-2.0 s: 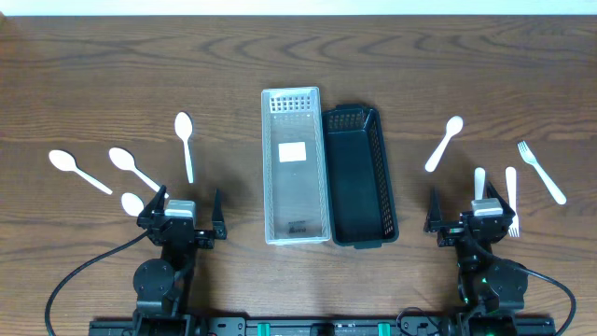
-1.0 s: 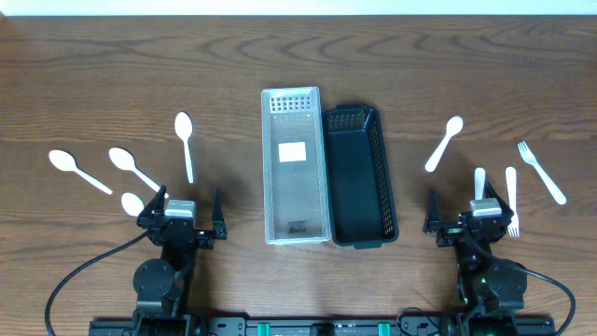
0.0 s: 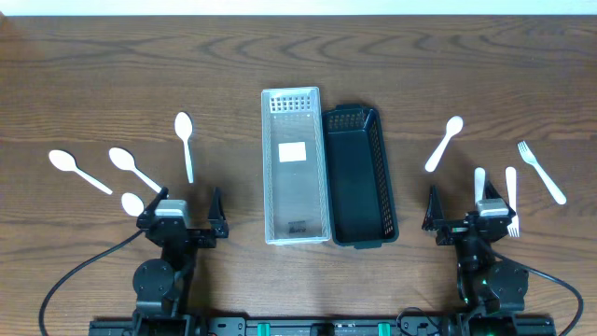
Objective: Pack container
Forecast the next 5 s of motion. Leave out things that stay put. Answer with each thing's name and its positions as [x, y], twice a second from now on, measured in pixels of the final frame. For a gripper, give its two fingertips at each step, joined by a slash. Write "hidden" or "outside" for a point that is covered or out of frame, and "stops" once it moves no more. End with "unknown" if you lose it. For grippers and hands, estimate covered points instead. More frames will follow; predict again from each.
robot's left gripper: [167, 188]/[216, 189] [155, 167]/[208, 161] [162, 186]/[214, 178] [164, 187]/[216, 179] [164, 190]/[216, 182] [164, 191]/[216, 182] [164, 191]/[216, 182] [164, 186]/[216, 176] stops
robot's right gripper: [432, 186]/[484, 183] [439, 167]/[491, 169] [452, 164]/[475, 166] [430, 201]/[430, 201] [407, 216]/[407, 216] [385, 203]/[386, 203] [409, 135]/[456, 142] [442, 101]/[485, 117] [442, 111]/[479, 130] [436, 117]/[473, 135] [438, 118]/[471, 133]

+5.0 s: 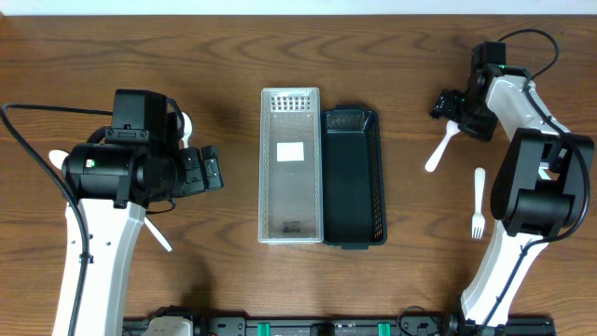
white thick-handled spoon: [444, 143] [444, 143] [444, 143] [445, 143] [443, 138] [421, 128] [354, 183] [345, 179] stops
robot's right gripper: [438, 118]/[471, 133] [443, 123]/[465, 133] [448, 126]/[460, 131] [448, 126]/[460, 131] [452, 123]/[463, 128] [404, 96]/[419, 98] [345, 159]/[357, 157] [342, 137]/[378, 132] [457, 145]/[505, 165] [449, 194]/[491, 216] [445, 209]/[485, 230]

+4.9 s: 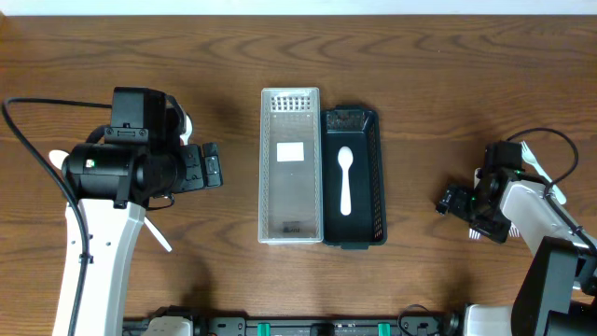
white plastic fork: [477, 203] [474, 203] [472, 202] [471, 201] [435, 189] [389, 174] [343, 159] [335, 165] stops
robot's right gripper: [444, 209]/[484, 230] [451, 212]/[479, 225] [457, 214]/[473, 222] [460, 215]/[470, 220] [460, 196]/[470, 200] [372, 127]/[383, 127] [336, 168]/[364, 165] [444, 117]/[496, 134] [510, 184]/[553, 212] [499, 192]/[538, 215] [498, 194]/[531, 212]

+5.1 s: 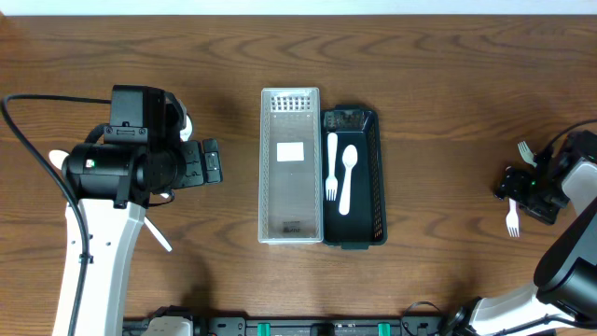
white plastic fork: [512, 203] [513, 201] [510, 198] [490, 173] [413, 124] [350, 162] [345, 177] stops
robot's right gripper: [497, 193]/[530, 211] [500, 195]/[524, 207] [510, 200]/[516, 203] [487, 182]/[491, 183] [382, 113]/[386, 113] [336, 158]/[368, 151] [491, 79]/[548, 72] [528, 139]/[573, 134] [519, 154]/[556, 151] [525, 173]/[557, 172] [531, 173]/[550, 173]

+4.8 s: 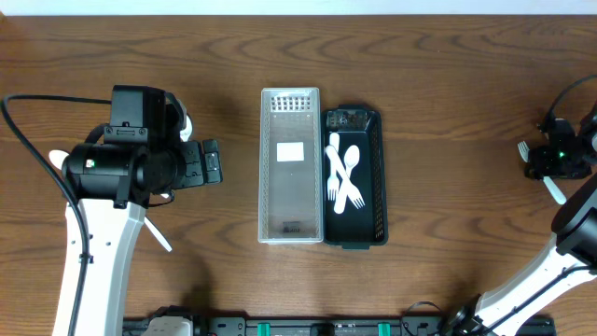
pale mint plastic fork: [541, 172] [534, 172] [528, 170] [520, 139] [419, 126] [373, 152] [346, 186] [340, 193] stops
robot's left gripper: [164, 168]/[216, 163] [164, 170]/[216, 165] [164, 170]/[216, 165] [164, 170]/[216, 165] [164, 171]/[216, 166] [164, 173]/[216, 168] [164, 173]/[216, 168] [155, 143]/[210, 138] [164, 126]/[208, 117] [171, 144]/[211, 135] [172, 151]/[211, 142]
robot's right gripper: [529, 174]/[554, 173] [528, 170]/[539, 169] [525, 165]/[530, 164] [519, 136]/[523, 136] [405, 115]/[409, 114] [355, 153]/[358, 152] [341, 165]/[353, 163] [357, 105]/[405, 101] [464, 81]/[515, 94] [466, 83]/[517, 94] [465, 88]/[516, 98]

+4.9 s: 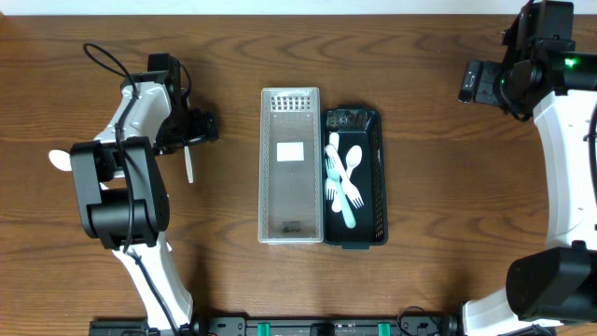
white thin-handled spoon: [186, 145] [186, 145] [187, 144] [192, 144] [225, 132] [269, 147] [283, 166] stops
robot's left gripper: [172, 150]/[211, 141] [173, 151]/[210, 142] [186, 148]/[197, 145] [191, 146]/[192, 146] [208, 137]/[209, 137] [286, 143]/[287, 144] [262, 145]/[295, 151] [107, 140]/[147, 112] [130, 183]/[164, 156] [135, 186]/[168, 159] [147, 174]/[152, 170]

